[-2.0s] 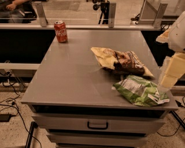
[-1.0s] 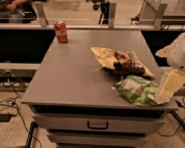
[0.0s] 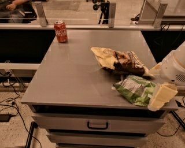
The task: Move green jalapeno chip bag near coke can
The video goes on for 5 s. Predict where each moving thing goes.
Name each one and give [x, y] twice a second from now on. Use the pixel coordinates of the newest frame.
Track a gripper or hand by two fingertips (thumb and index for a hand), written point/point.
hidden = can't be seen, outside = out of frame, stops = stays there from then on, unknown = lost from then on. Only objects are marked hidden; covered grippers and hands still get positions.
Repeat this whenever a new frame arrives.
green jalapeno chip bag: [140, 90] [140, 91] [139, 91] [139, 91] [140, 89] [149, 75] [156, 55] [149, 44] [143, 38] [142, 34] [140, 25]
robot gripper: [151, 109]/[149, 72] [147, 98]/[147, 79] [146, 94]/[147, 82] [146, 92]/[147, 84] [148, 87]/[148, 80] [157, 71]/[157, 65] [167, 50]/[168, 44] [159, 39]/[160, 33] [153, 34]/[154, 28] [151, 30]/[152, 24] [146, 23]/[147, 17]

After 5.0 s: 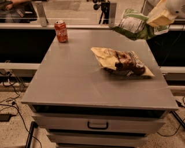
green jalapeno chip bag: [140, 25] [123, 16] [117, 13] [106, 14] [94, 14] [88, 17] [85, 20] [84, 23] [83, 25] [83, 25] [82, 27]
robot gripper: [146, 23]/[147, 17] [130, 14]/[131, 8] [125, 11]/[126, 5] [114, 13]/[115, 7] [102, 14]/[103, 8] [96, 16]/[96, 11] [92, 19]/[92, 14] [89, 22]/[90, 17] [88, 24]/[89, 19] [88, 24]/[89, 19] [86, 26]/[87, 21]
human hand: [6, 6]/[6, 9] [6, 6]/[6, 9] [6, 6]/[6, 9] [6, 7]/[6, 9] [6, 7]/[6, 10] [9, 11]/[10, 13] [11, 16]/[14, 21] [9, 19]/[12, 22] stops

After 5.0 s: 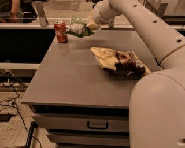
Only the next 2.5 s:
green jalapeno chip bag: [82, 27] [81, 29] [83, 34] [85, 39] stops
robot gripper: [86, 26]/[87, 21] [85, 28]/[86, 23] [84, 31]/[86, 22] [85, 37]/[86, 17] [86, 42]/[88, 11] [87, 43]/[89, 8]
human hand: [9, 20]/[12, 23] [11, 20]/[14, 23] [12, 12]/[14, 15] [11, 2]/[13, 5] outside outside

